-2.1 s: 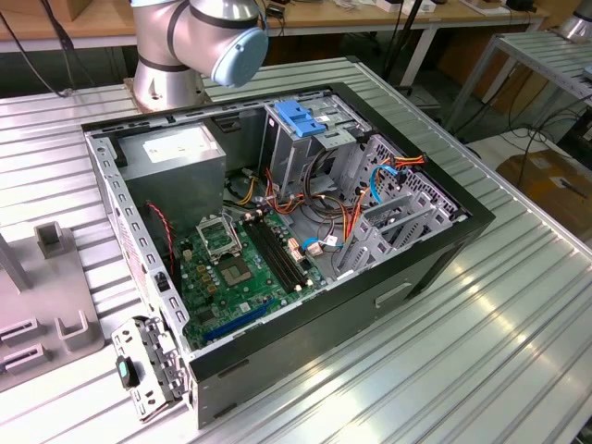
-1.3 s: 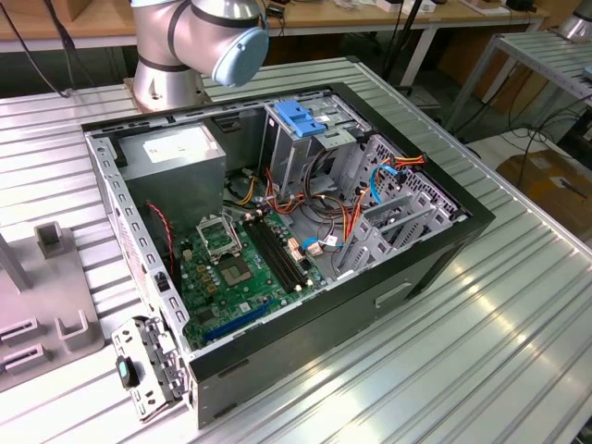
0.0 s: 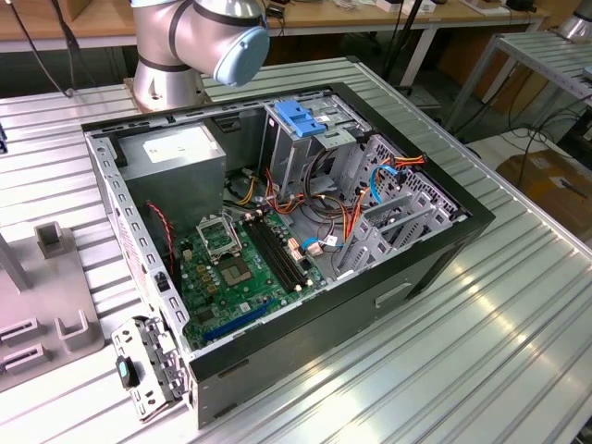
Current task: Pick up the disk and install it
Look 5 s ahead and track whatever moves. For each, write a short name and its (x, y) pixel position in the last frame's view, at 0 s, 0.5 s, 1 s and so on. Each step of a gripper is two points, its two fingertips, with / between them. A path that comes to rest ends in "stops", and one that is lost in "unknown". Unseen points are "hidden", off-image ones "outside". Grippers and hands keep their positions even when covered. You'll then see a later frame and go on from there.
hard disk in blue caddy: (2, 141) (5, 133) (7, 124) (10, 113) (13, 102) (17, 93) (20, 86) (26, 80) (32, 78) (39, 77) (43, 76)
gripper: outside outside outside outside outside outside outside outside outside (9, 28)/(13, 42) (20, 28)/(25, 41)

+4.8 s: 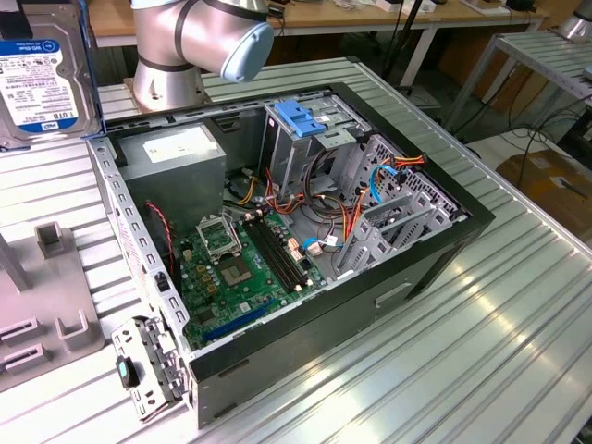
hard disk in blue caddy: (43, 76) (44, 76) (45, 75) (46, 75) (49, 75) (51, 74) (54, 74) (57, 74) (57, 74) stops
gripper: (16, 28)/(21, 41) (20, 28)/(25, 41) (21, 28)/(25, 41) (21, 27)/(26, 41) (28, 27)/(33, 41) (31, 27)/(36, 40) (34, 27)/(39, 40) (35, 27)/(40, 40) (36, 27)/(41, 40) (37, 26)/(42, 40) (43, 26)/(48, 39)

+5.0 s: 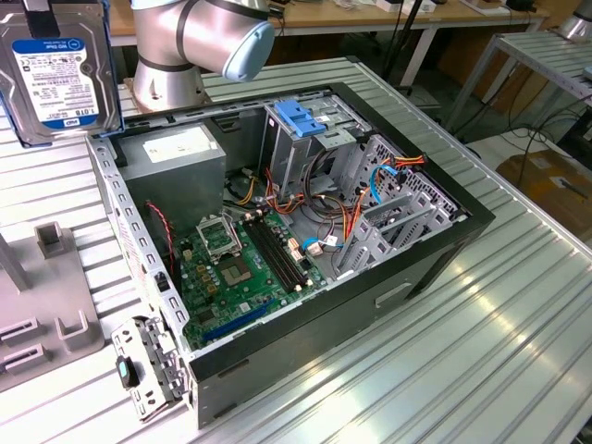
hard disk in blue caddy: (62, 73) (68, 72) (76, 72) (84, 71) (85, 70) (86, 68) (89, 67) (99, 66) (121, 63) (138, 61) (154, 59)
gripper: (43, 26)/(48, 39) (50, 26)/(56, 39) (58, 25)/(64, 38) (66, 25)/(73, 37) (72, 24)/(78, 37) (70, 19)/(77, 32) (71, 19)/(77, 32) (86, 18)/(93, 31) (107, 17)/(114, 29) (129, 16)/(137, 28) (151, 15)/(159, 26)

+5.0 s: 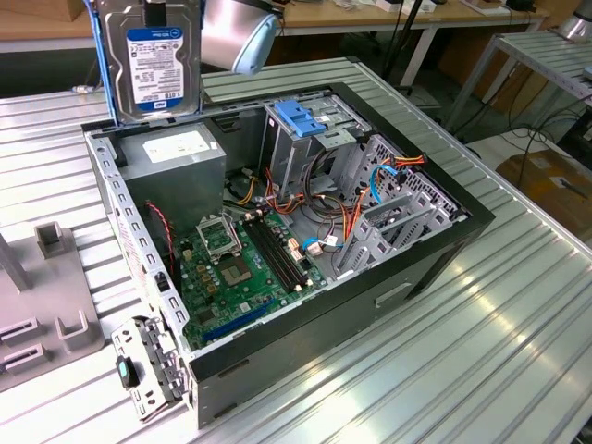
hard disk in blue caddy: (154, 59) (167, 58) (179, 57) (192, 56) (204, 55) (210, 54) (212, 54) (220, 53) (228, 52) (238, 51) (249, 50)
gripper: (151, 15)/(159, 26) (173, 13)/(181, 24) (183, 13)/(192, 24) (194, 12)/(203, 23) (204, 12)/(213, 22) (210, 12)/(219, 22) (210, 12)/(219, 22) (216, 11)/(225, 22) (225, 11)/(235, 21) (238, 10)/(247, 20) (248, 10)/(258, 19)

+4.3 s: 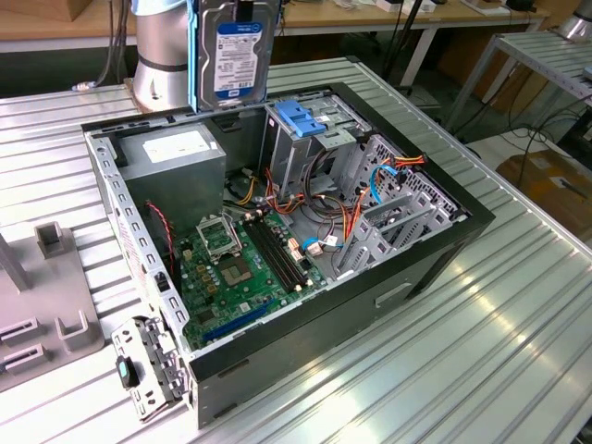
hard disk in blue caddy: (233, 52) (245, 51) (256, 50) (267, 49) (279, 48) (289, 47) (299, 46) (309, 45) (319, 44) (326, 44) (333, 43)
gripper: (233, 10)/(242, 20) (245, 10)/(254, 20) (254, 9)/(264, 19) (265, 9)/(275, 18) (282, 8)/(292, 17) (293, 7)/(303, 17) (304, 7)/(314, 16) (314, 7)/(324, 15) (324, 6)/(335, 15) (333, 6)/(344, 14) (340, 5)/(350, 14)

